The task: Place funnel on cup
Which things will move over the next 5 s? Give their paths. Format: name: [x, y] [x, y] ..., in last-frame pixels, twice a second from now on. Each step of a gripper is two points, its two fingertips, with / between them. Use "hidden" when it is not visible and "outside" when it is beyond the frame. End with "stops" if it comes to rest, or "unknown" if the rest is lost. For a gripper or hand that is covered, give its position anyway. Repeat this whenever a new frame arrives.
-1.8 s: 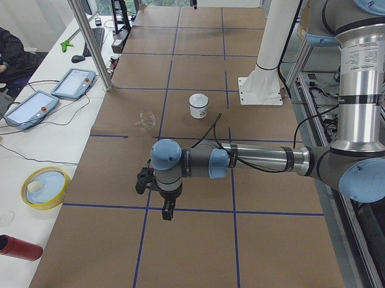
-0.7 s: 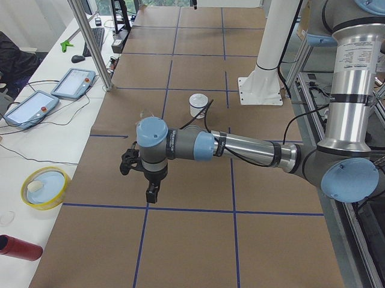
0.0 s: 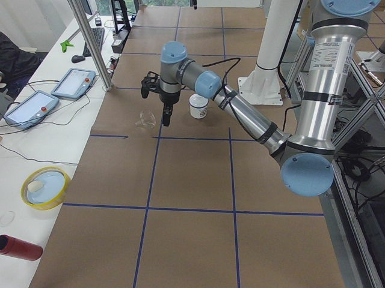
robot's left gripper: [166, 126]/[169, 110] [186, 110]/[188, 96] [192, 101]/[194, 89] [193, 97]/[195, 86] [198, 100]/[198, 89] [200, 102]/[200, 92] [201, 102]/[201, 93] [201, 102]/[201, 93] [201, 102]/[201, 94] [202, 99]/[202, 95] [203, 94]/[203, 90]

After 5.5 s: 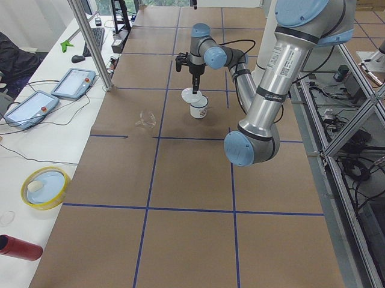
white round lid: [192, 95] [191, 108] [188, 116] [185, 125] [183, 129] stops
robot's left gripper: [195, 94]/[195, 90] [194, 107]/[195, 103] [189, 122]/[190, 118] [187, 127]/[188, 123] [186, 129]/[187, 123] [183, 123]/[184, 111] [167, 109]/[163, 96] [154, 111]/[144, 99] [153, 117]/[143, 106] [149, 119]/[140, 110] [140, 115]/[138, 113]

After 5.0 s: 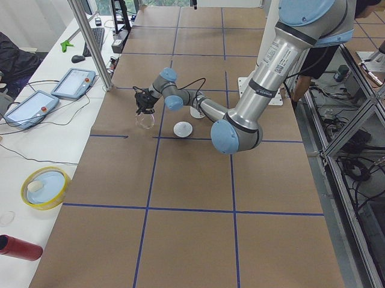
clear funnel: [145, 120] [152, 109] [159, 97] [180, 91] [202, 88] [201, 91] [199, 95] [199, 100] stops
robot's left gripper: [140, 115]/[138, 113] [136, 102]/[135, 102] [150, 89]/[150, 88] [179, 83]/[178, 82] [198, 84]/[198, 83] [197, 87]/[197, 86] [196, 90]/[194, 87] [198, 89]/[192, 80] [175, 88]/[173, 77] [138, 126]/[142, 112] [136, 177]/[144, 158]

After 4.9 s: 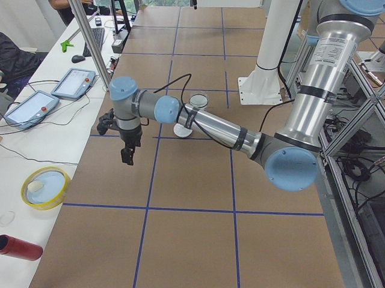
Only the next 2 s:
robot's left gripper: [131, 164]/[138, 147] [151, 202]/[158, 181] [160, 212]/[166, 190] stops

